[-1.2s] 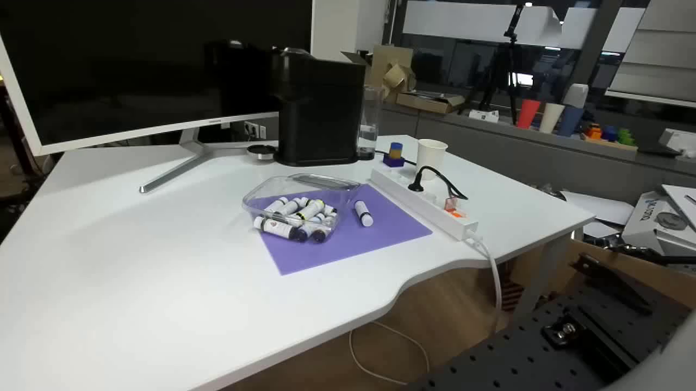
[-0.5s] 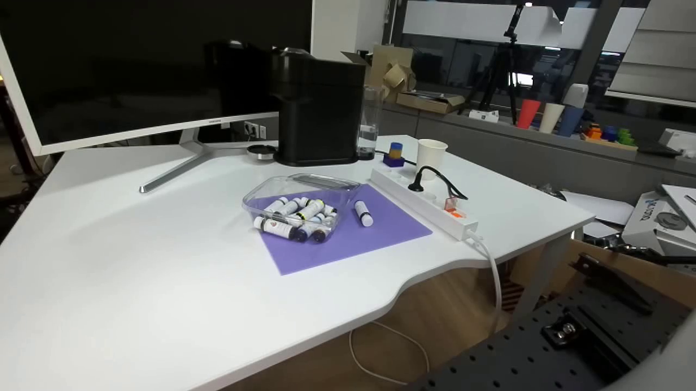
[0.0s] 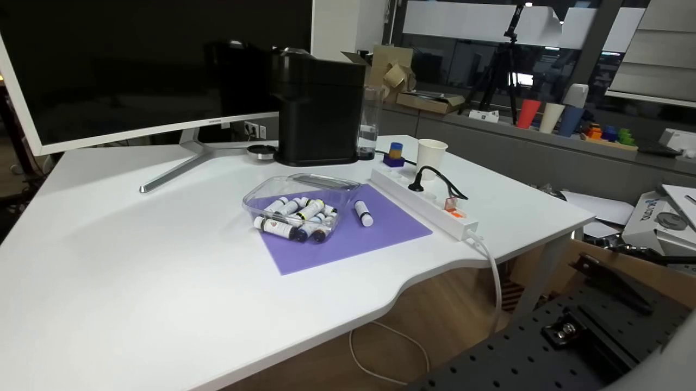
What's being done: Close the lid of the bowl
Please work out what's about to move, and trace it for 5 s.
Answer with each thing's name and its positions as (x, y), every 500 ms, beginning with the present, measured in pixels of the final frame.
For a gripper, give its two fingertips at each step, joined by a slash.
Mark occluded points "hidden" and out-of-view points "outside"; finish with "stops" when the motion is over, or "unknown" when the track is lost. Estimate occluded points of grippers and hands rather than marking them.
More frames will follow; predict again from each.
gripper: outside (376, 39)/(323, 17) (380, 109)/(335, 90) (377, 110)/(332, 90) (400, 148)/(360, 127) (411, 182)/(376, 160) (406, 189)/(375, 168) (400, 187)/(369, 165) (384, 189)/(357, 166) (372, 194)/(346, 171) (357, 194)/(332, 171)

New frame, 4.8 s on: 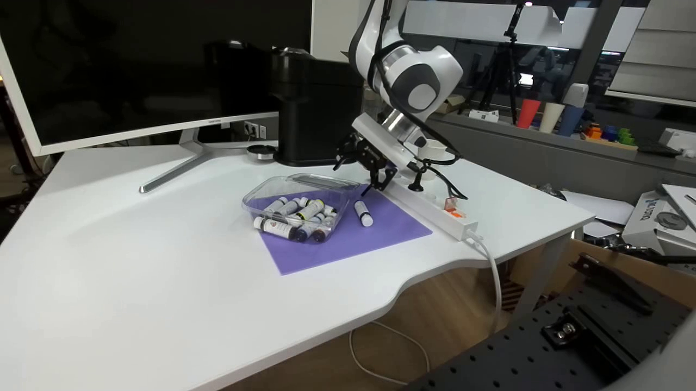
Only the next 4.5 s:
clear plastic lid: (321, 184) (321, 181) (319, 173) (318, 160) (315, 150) (309, 146) (300, 146) (294, 156) (294, 180) (295, 197)
gripper: (363, 194)/(337, 171) (351, 192)/(326, 168) (347, 182)/(323, 159) (345, 170)/(320, 154) (343, 156)/(317, 146) (336, 148)/(312, 144) (322, 142)/(302, 142) (310, 148)/(294, 147) (316, 157)/(293, 150) (338, 151)/(304, 147)

